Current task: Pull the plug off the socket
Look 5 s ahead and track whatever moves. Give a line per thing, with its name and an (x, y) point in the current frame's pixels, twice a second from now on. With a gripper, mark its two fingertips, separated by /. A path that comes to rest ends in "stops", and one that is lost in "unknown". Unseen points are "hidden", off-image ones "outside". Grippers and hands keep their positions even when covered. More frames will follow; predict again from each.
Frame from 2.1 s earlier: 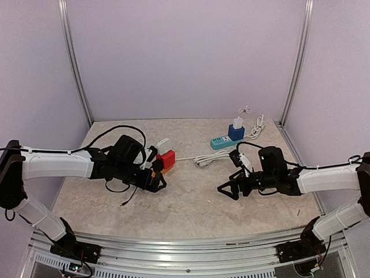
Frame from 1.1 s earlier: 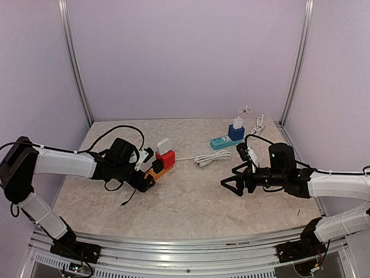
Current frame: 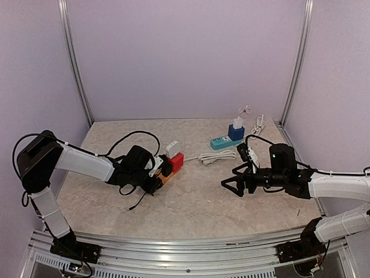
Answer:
orange power strip: (168, 174) (185, 193) (189, 209) (187, 214) (187, 214) (187, 214) (186, 215) (184, 215) stops
red cube socket: (175, 162) (194, 181) (201, 200) (200, 207) (200, 207) (200, 207) (198, 208) stops
white plug adapter: (173, 149) (194, 168) (201, 186) (200, 194) (201, 193) (200, 194) (199, 196) (198, 195) stops
black plug with thin cable: (166, 169) (183, 188) (187, 204) (186, 211) (186, 211) (185, 211) (184, 213) (183, 212) stops
robot's left gripper: (154, 178)/(162, 186) (170, 195)/(177, 205) (175, 209)/(177, 219) (168, 205)/(171, 228) (174, 197)/(177, 222) (177, 204)/(180, 227) (178, 204)/(181, 220) (181, 208)/(183, 218) (183, 208)/(184, 215) (183, 207)/(184, 213) (182, 204)/(184, 211)
robot's right gripper: (222, 183)/(233, 172) (224, 183)/(234, 170) (223, 197)/(228, 179) (217, 209)/(220, 187) (210, 208)/(213, 187) (203, 211)/(204, 190) (199, 214)/(198, 196) stops

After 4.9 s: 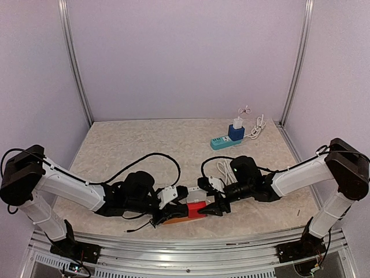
black plug with thin cable: (182, 211) (177, 200) (156, 164) (121, 130) (110, 130) (114, 136) (114, 140) stops
robot's left gripper: (182, 207)/(184, 213) (182, 205)/(183, 212) (153, 151)/(157, 155) (114, 126)/(118, 124) (109, 130)/(112, 127) (113, 139)/(117, 134) (104, 137)/(114, 129) (138, 137)/(148, 145) (170, 169)/(172, 186) (187, 179)/(187, 195) (194, 192)/(194, 198)

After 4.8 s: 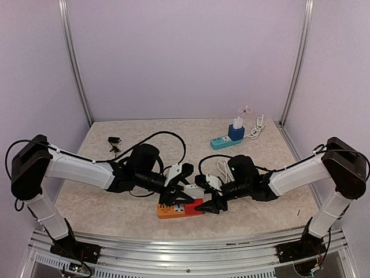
white plug adapter: (194, 192) (194, 192) (193, 189) (193, 188) (187, 183) (174, 171) (172, 172) (175, 180) (179, 186) (186, 186) (187, 187)
robot's left gripper: (194, 190)/(193, 201) (194, 192)/(194, 195) (193, 192)/(194, 196) (193, 188)/(193, 191) (187, 184)/(188, 188) (173, 169)/(174, 172) (171, 172)/(172, 175) (173, 180)/(174, 184) (179, 186)/(179, 191) (186, 186)/(187, 191) (187, 187)/(187, 191)
robot's right gripper: (196, 209)/(196, 194) (196, 209)/(196, 194) (196, 208)/(196, 193) (194, 208)/(195, 193) (194, 208)/(195, 193) (195, 207)/(196, 192) (196, 200)/(200, 176) (202, 176)/(204, 147) (201, 181)/(199, 163) (197, 187)/(195, 174) (194, 189)/(193, 181)

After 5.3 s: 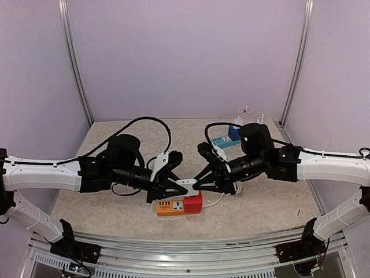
white plug adapter: (187, 187) (186, 182) (194, 153) (201, 131) (204, 124) (201, 127) (199, 131) (199, 132) (200, 134) (200, 135) (199, 138)
robot's left gripper: (186, 187)/(187, 191) (179, 167)/(185, 194) (156, 148)/(171, 173) (161, 142)/(182, 145) (169, 154)/(186, 142) (171, 157)/(189, 143) (174, 156)/(192, 143) (177, 153)/(193, 143) (181, 148)/(193, 151) (188, 151)/(194, 158) (188, 147)/(191, 149)
robot's right gripper: (194, 187)/(193, 183) (193, 182)/(193, 178) (203, 149)/(204, 146) (210, 132)/(211, 131) (213, 125)/(215, 123) (207, 130)/(209, 128) (203, 135)/(206, 133) (204, 135)/(206, 134) (203, 142)/(205, 141) (209, 137)/(211, 136) (207, 142)/(208, 140)

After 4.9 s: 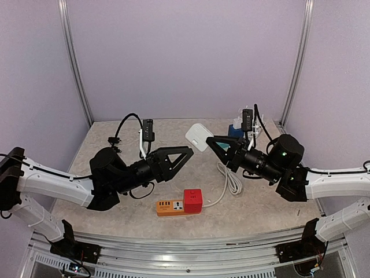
white plug adapter: (199, 137) (197, 140) (196, 140) (193, 141) (189, 143) (187, 143) (185, 146) (184, 149) (185, 151) (184, 153) (180, 148)
robot's left gripper: (188, 148)/(192, 151) (193, 152)/(194, 154) (188, 150)/(188, 150) (188, 149)/(188, 150) (187, 148)/(188, 150) (187, 147)/(188, 151) (192, 150)/(192, 156) (192, 153)/(194, 159) (186, 155)/(187, 158) (184, 157)/(184, 158) (179, 152)/(179, 153)
robot's right gripper: (208, 140)/(209, 139) (205, 143)/(206, 142) (204, 143)/(206, 142) (202, 143)/(203, 142) (198, 146)/(199, 145) (197, 146)/(198, 145) (195, 149)/(196, 147) (195, 151)/(195, 149) (196, 153)/(197, 151) (195, 154)/(196, 153) (196, 153)/(200, 148)

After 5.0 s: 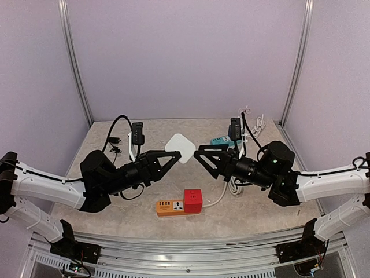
white plug adapter: (180, 148) (140, 128) (134, 138) (136, 143) (136, 147) (136, 148) (136, 148) hidden hidden (136, 148) (136, 148)
robot's left gripper: (179, 152)/(179, 153) (138, 133)/(140, 131) (134, 142)/(136, 140) (137, 143)/(139, 140) (136, 149)/(138, 145) (130, 151)/(135, 143) (132, 145)/(144, 136) (146, 146)/(161, 152) (167, 181)/(174, 201) (160, 193)/(167, 205) (162, 195)/(168, 206)
robot's right gripper: (196, 153)/(200, 148) (206, 152)/(216, 145) (206, 160)/(217, 154) (209, 162)/(219, 155) (211, 161)/(221, 154) (212, 161)/(222, 154) (211, 168)/(223, 160) (214, 175)/(226, 167) (212, 186)/(222, 178) (204, 199)/(211, 182) (195, 204)/(198, 187)

